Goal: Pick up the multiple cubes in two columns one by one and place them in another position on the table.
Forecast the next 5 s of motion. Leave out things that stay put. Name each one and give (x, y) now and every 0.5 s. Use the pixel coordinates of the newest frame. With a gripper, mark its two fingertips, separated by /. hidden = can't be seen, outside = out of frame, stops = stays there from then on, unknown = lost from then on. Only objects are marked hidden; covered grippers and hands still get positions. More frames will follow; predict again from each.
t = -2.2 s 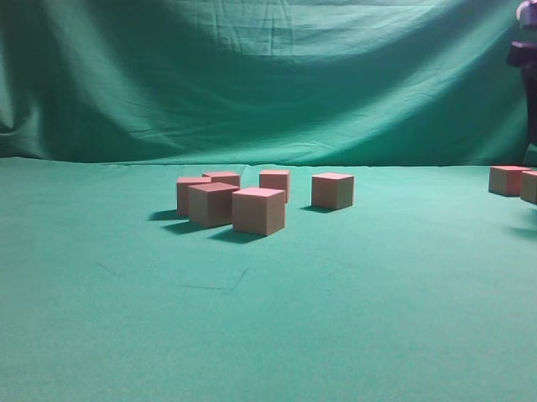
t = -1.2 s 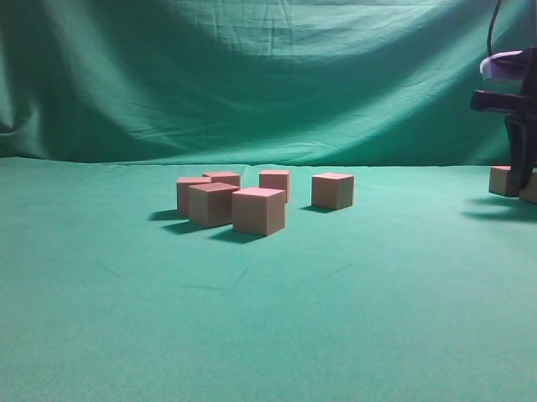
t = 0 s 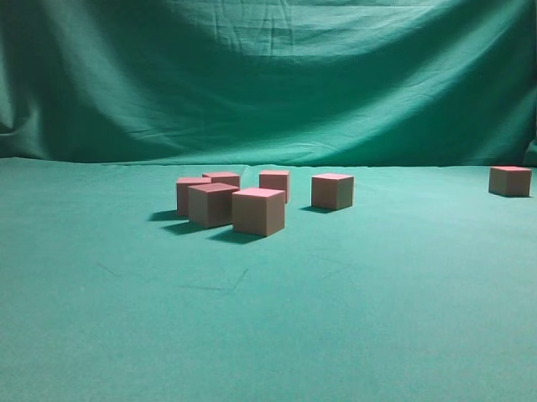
pale pink cube with dark mark: hidden (382, 52) (334, 142) (324, 176) (320, 193) (316, 209) (315, 222) stops
black robot gripper: outside outside (296, 144)/(350, 133) (289, 178)/(336, 168) (286, 194)/(332, 184) (283, 210)/(329, 201) (280, 224)/(332, 214) (269, 212)/(341, 207) (261, 183)/(347, 186) outside outside

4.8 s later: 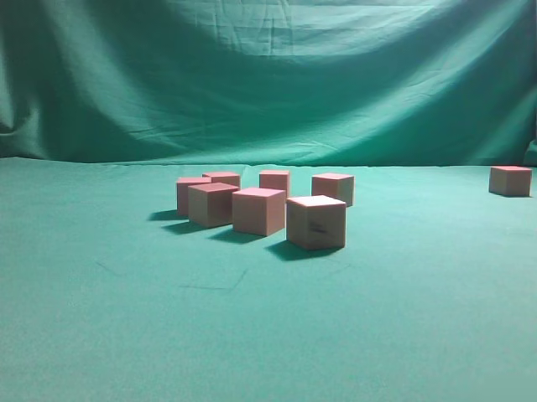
pink cube: hidden hidden hidden hidden hidden hidden hidden hidden (452, 4) (365, 26) (336, 115)
black robot gripper: outside outside outside outside outside outside outside outside outside (332, 13)/(391, 22) (314, 116)/(358, 112)

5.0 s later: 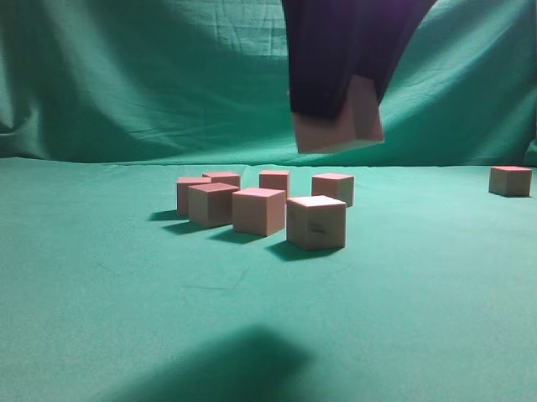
pink cube: (336, 115) (329, 147) (322, 180) (320, 200) (319, 204) (314, 217) (310, 219) (307, 217) (308, 220) (310, 231) (315, 239)
black robot gripper: (314, 116)/(358, 112) (307, 150)/(349, 143) (301, 184)/(340, 174) (299, 205)/(336, 193) (297, 209)/(335, 197) (293, 223)/(332, 209) (288, 225)/(328, 210) (284, 224)/(325, 209) (285, 227)/(325, 211) (287, 237)/(328, 220) (285, 240)/(330, 222)

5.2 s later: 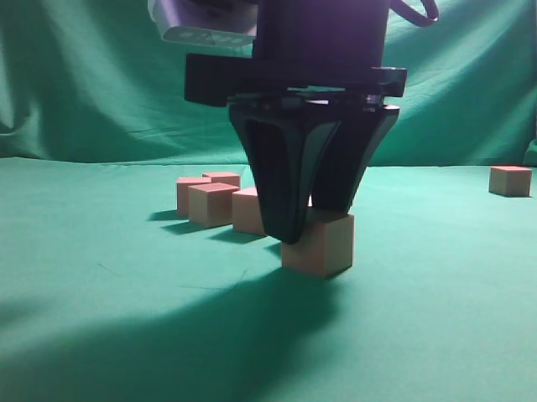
pink cube: (510, 181) (510, 181) (510, 181) (510, 181) (510, 181) (510, 181) (510, 181) (510, 180) (482, 112) hidden hidden
black robot gripper: (284, 241)/(331, 223) (273, 248)/(339, 216) (284, 205)/(354, 180) outside outside (495, 121)/(535, 120) (487, 161)/(535, 156) (488, 188)/(530, 182) (465, 120)/(498, 111) outside outside

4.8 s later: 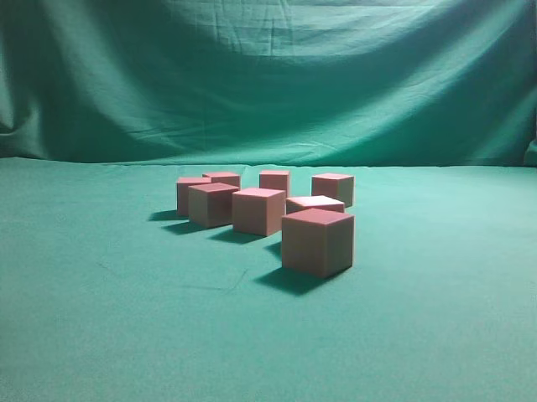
pink cube: hidden hidden (180, 125) (198, 206) (203, 223) (209, 223) (216, 231) (215, 247) (214, 252) stops
black robot gripper: outside outside (158, 150)/(197, 126) (179, 234)/(213, 203) (183, 249)/(216, 217) (188, 249)/(222, 218) (195, 257)/(228, 224) (195, 274)/(228, 239) (191, 283)/(229, 243) (175, 280)/(230, 230) (154, 268)/(227, 215)

